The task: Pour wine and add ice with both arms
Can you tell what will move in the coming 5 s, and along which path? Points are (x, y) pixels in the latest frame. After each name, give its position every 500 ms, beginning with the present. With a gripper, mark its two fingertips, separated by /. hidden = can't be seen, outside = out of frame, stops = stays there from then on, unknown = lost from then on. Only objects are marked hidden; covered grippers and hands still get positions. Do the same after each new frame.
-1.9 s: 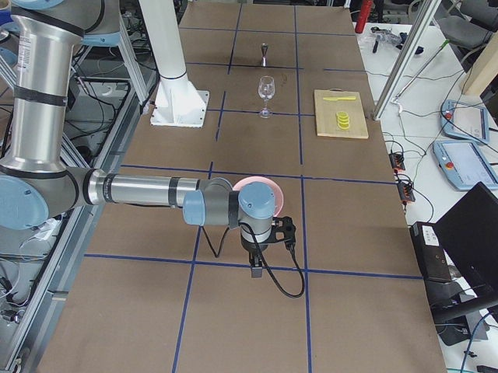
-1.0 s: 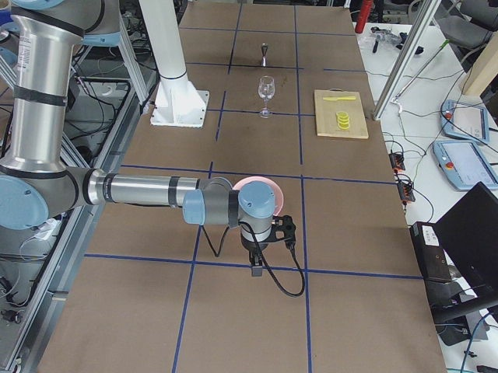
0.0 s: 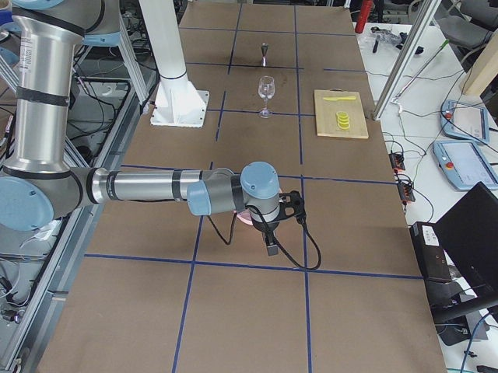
robot's left gripper: outside outside outside/(280, 1) (287, 15)/(280, 19) (281, 31)/(276, 36) (273, 38)/(268, 45) (267, 43)/(263, 50) (266, 46)/(263, 53) (264, 51)/(262, 59) (263, 57)/(261, 64) (265, 59)/(263, 63)
robot's right gripper: (266, 224)/(272, 250) (268, 222)/(275, 248) (270, 218)/(278, 244) (273, 215)/(280, 241) stops

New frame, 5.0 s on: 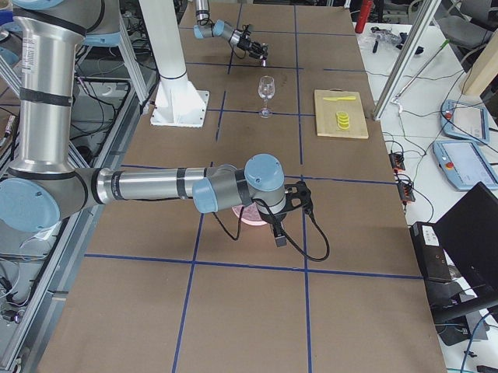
steel jigger: (264, 55) (264, 55) (264, 55) (264, 54) (264, 52) (264, 49) (266, 50) (270, 53) (273, 57) (274, 61) (273, 64)
robot's left gripper: (265, 59)/(263, 63) (265, 58)/(264, 62) (265, 58)/(264, 62) (265, 60)/(264, 62) (266, 57)/(265, 59) (266, 53)/(265, 55) (267, 57)/(266, 58) (272, 58)/(271, 60) (275, 63)/(274, 65) (276, 67)/(274, 69) (277, 71)/(275, 74)

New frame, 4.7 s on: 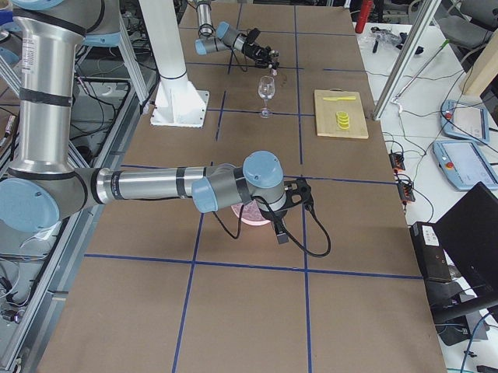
robot's right gripper: (275, 212)/(282, 238) (272, 216)/(279, 241) (270, 218)/(276, 244) (268, 221)/(275, 247) (268, 223)/(273, 250) stops

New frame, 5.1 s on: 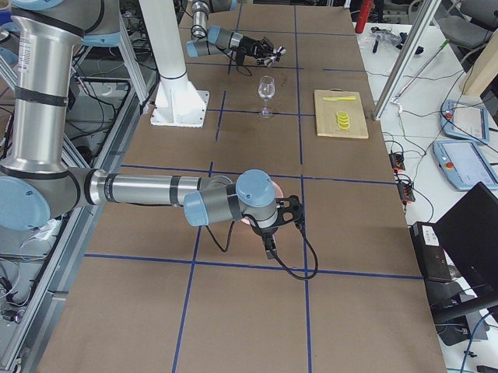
steel jigger: (275, 57) (276, 52) (277, 47) (272, 44) (267, 41) (265, 42) (265, 44) (265, 47) (265, 49) stops
robot's left gripper: (279, 59)/(278, 63) (281, 52)/(280, 57) (280, 51)/(279, 55) (276, 45)/(275, 49) (270, 44)/(268, 48) (266, 48)/(264, 51) (266, 51)/(264, 53) (265, 54)/(263, 56) (265, 56)/(264, 57) stops

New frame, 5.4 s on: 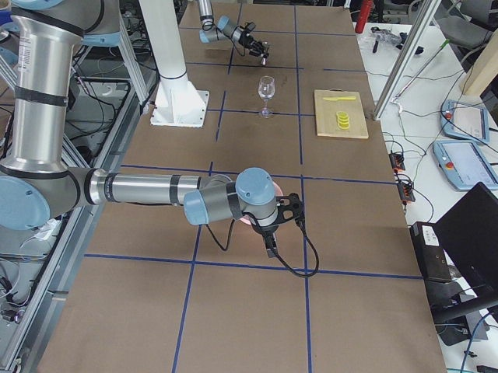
robot's left gripper: (266, 60)/(264, 62) (265, 60)/(264, 62) (265, 60)/(263, 63) (266, 59)/(262, 63) (267, 52)/(261, 59) (269, 47)/(264, 54) (272, 43)/(266, 50) (285, 38)/(277, 45) (299, 19)/(291, 28) outside/(301, 2) outside

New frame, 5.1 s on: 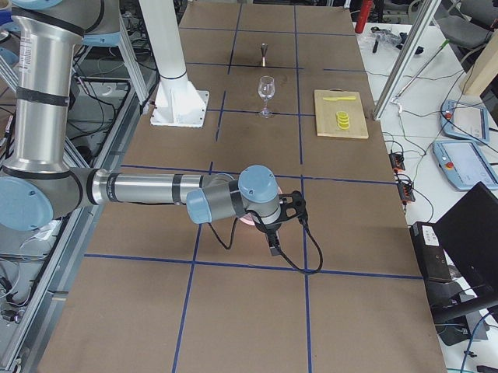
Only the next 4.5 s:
robot's left gripper: outside/(288, 0) outside/(273, 5) outside/(264, 3) outside/(267, 0) stops
robot's right gripper: (270, 223)/(276, 249) (270, 222)/(276, 249) (272, 218)/(278, 244) (279, 192)/(284, 217) (273, 189)/(274, 210) (266, 191)/(265, 209) (263, 193)/(263, 206) (263, 196)/(262, 209) (262, 200)/(262, 209) (263, 195)/(263, 200)

